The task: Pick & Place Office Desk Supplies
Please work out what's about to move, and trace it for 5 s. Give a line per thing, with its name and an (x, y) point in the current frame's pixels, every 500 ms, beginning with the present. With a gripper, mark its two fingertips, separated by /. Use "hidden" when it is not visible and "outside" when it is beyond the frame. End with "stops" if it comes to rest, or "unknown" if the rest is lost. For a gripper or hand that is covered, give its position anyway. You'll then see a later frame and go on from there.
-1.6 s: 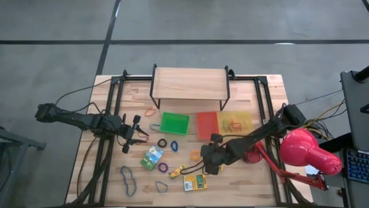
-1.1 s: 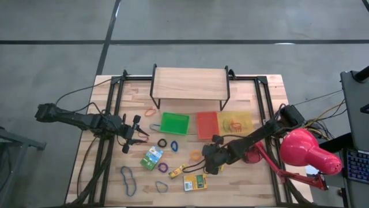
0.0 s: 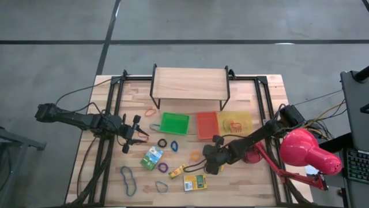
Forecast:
robot's right gripper: (205, 154)/(205, 154) (209, 143)/(209, 143) (232, 122)/(232, 122) (238, 116)/(238, 116) (234, 121)/(234, 121) (232, 123)/(234, 121) (229, 123)/(232, 121) (218, 120)/(221, 118) (211, 128)/(213, 123) stops

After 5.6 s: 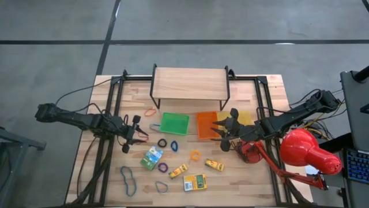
robot's left gripper: (149, 136)/(146, 142) (151, 133)/(149, 138) (151, 133)/(149, 139) (150, 113)/(151, 119) (146, 108)/(150, 112) (147, 111)/(150, 115) (148, 112)/(151, 116) (148, 112)/(151, 116) (150, 115)/(150, 116) (152, 116)/(152, 116) (155, 118)/(155, 118)

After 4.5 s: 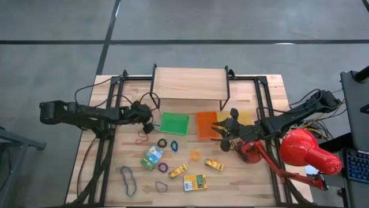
thin orange rubber band: (152, 112) (157, 115) (166, 125) (184, 137) (195, 143) (199, 147) (202, 150) stops
robot's left gripper: (152, 116)/(152, 116) (155, 118)/(155, 118) (164, 128)/(164, 128) (182, 140)/(182, 140) (197, 147)/(197, 147) (201, 150)/(201, 150) (204, 150)/(203, 152) (204, 147)/(202, 154) (204, 146)/(202, 154) (201, 147)/(199, 155) (202, 147)/(200, 155)

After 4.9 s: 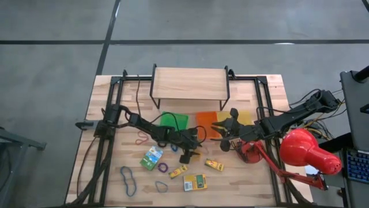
robot's left gripper: (201, 147)/(199, 155) (201, 141)/(199, 149) (174, 147)/(169, 154) (155, 135)/(152, 144) (153, 133)/(150, 142) (149, 133)/(148, 141) (149, 137)/(146, 144) stops
robot's right gripper: (211, 127)/(212, 124) (211, 127)/(212, 124) (211, 127)/(212, 124) (211, 127)/(212, 124) (211, 127)/(212, 124) (211, 127)/(212, 124) (211, 127)/(212, 124) (211, 127)/(212, 124) (211, 127)/(212, 124) (212, 131)/(212, 129) (211, 147)/(210, 144)

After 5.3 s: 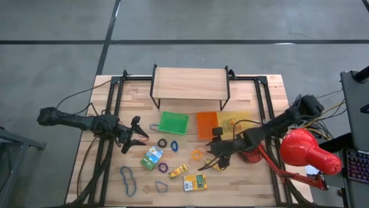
thin orange rubber band: (202, 150) (202, 150) (202, 150) (202, 150) (202, 150) (202, 150) (202, 150) (202, 149) (201, 148) (201, 147) (209, 138)
robot's right gripper: (207, 151)/(206, 146) (205, 154)/(205, 148) (206, 157)/(206, 152) (206, 157)/(206, 152) (207, 157)/(208, 153) (207, 155)/(207, 154) (206, 155)/(206, 155) (204, 151)/(204, 151) (203, 145)/(203, 145) (201, 147)/(201, 147) (210, 144)/(210, 144)

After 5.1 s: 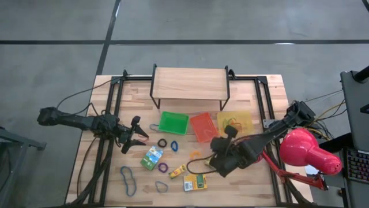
thin orange rubber band: (211, 136) (231, 128) (236, 126) hidden hidden hidden (237, 126) stops
robot's right gripper: (213, 141)/(213, 141) (226, 132)/(226, 132) (233, 124)/(233, 124) (232, 124)/(232, 124) (230, 125)/(233, 123) (228, 125)/(231, 123) (214, 130)/(215, 126) (212, 131)/(213, 126) (218, 116)/(220, 111) stops

